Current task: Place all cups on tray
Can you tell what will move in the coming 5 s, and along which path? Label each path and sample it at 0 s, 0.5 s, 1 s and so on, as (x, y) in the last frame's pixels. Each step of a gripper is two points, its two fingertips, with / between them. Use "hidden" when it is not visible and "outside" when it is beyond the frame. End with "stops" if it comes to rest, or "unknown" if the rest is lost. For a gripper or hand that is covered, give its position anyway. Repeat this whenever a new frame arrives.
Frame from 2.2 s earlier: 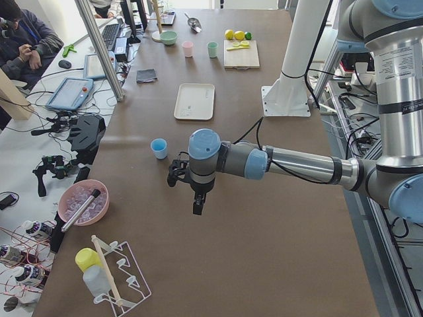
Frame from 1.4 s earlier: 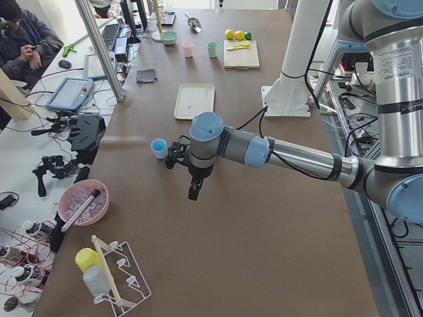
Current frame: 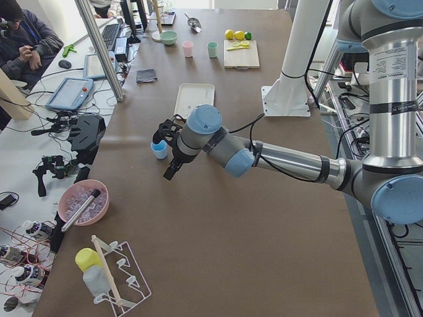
cream cup: hidden hidden (210, 146) (210, 146) (210, 145) (212, 140) (208, 123) (203, 106) stops
robot's left gripper: (168, 177)/(181, 159) (178, 160)/(187, 142) (192, 155)/(197, 138) (201, 153)/(205, 138) (206, 156)/(209, 145) (210, 146)/(210, 146) (202, 117)/(202, 117) (200, 106)/(200, 106) (201, 108)/(201, 108) (193, 110)/(195, 104) (178, 125)/(185, 112)
robot's right gripper: outside (205, 1)/outside (204, 12)/(205, 7) (204, 14)/(205, 9) (205, 14)/(206, 9) (205, 14)/(206, 9) (204, 17)/(205, 12) (198, 22)/(199, 16) (195, 26)/(196, 21) (192, 28)/(193, 23) (190, 34)/(191, 28)

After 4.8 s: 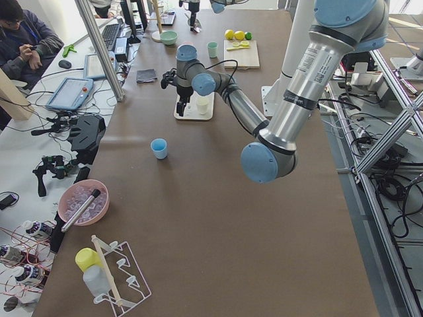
pink cup: (188, 49) (188, 49) (188, 49) (187, 50) (186, 54) (185, 57) (189, 77) (187, 82) (186, 87) stops
robot's left gripper: (181, 116)/(187, 103) (172, 146)/(182, 133) (171, 151)/(182, 137) (171, 152)/(182, 138) (161, 153)/(171, 139) (145, 154)/(154, 140) (140, 155)/(149, 141) (140, 153)/(148, 139) (145, 151)/(153, 137) (152, 155)/(159, 141) (155, 158)/(161, 148)
robot's right gripper: (191, 32)/(192, 26) (186, 41)/(188, 35) (187, 48)/(188, 43) (185, 49)/(185, 48) (181, 48)/(181, 47) (189, 60)/(189, 60) (191, 76)/(191, 75) (185, 85)/(187, 83) (181, 79)/(188, 73) (182, 54)/(189, 48) (183, 32)/(188, 26)

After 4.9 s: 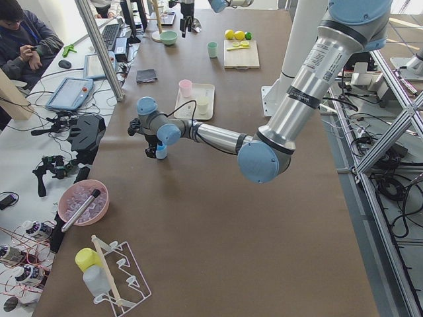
blue cup: (159, 149) (164, 135) (168, 121) (175, 110) (185, 106) stops
green cup: (212, 50) (212, 50) (212, 50) (212, 50) (212, 50) (212, 50) (212, 50) (212, 50) (213, 50) (212, 54) (209, 65)
robot's left gripper: (154, 158)/(161, 146) (158, 155)/(160, 153) (159, 132)/(159, 131) (178, 110)/(178, 110) (185, 111)/(185, 109) (172, 109)/(176, 97) (159, 120)/(167, 107) (159, 125)/(168, 111) (160, 125)/(168, 111) (160, 125)/(168, 111) (161, 129)/(170, 115)
robot's right gripper: (183, 37)/(188, 32) (187, 22)/(189, 17) (194, 20)/(195, 14) (195, 25)/(195, 19) (194, 25)/(194, 20) (192, 28)/(193, 22) (199, 37)/(201, 31) (208, 43)/(208, 37) (211, 48)/(211, 43) (211, 48)/(211, 47) (205, 55)/(205, 54)

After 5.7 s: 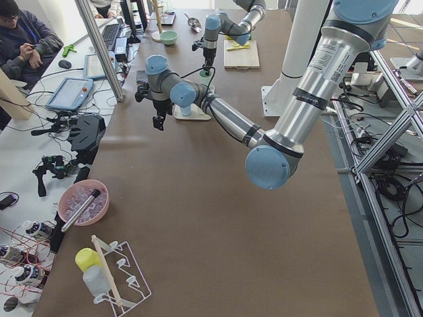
robot's left gripper: (161, 130)/(170, 116) (162, 131)/(170, 117) (158, 138)/(167, 124) (155, 173)/(167, 156) (172, 204)/(183, 185) (186, 221)/(195, 199) (188, 224)/(196, 202) stops
robot's right gripper: (206, 75)/(206, 75) (204, 80)/(206, 77) (194, 65)/(199, 59) (193, 30)/(194, 23) (210, 7)/(210, 1) (222, 4)/outside stops

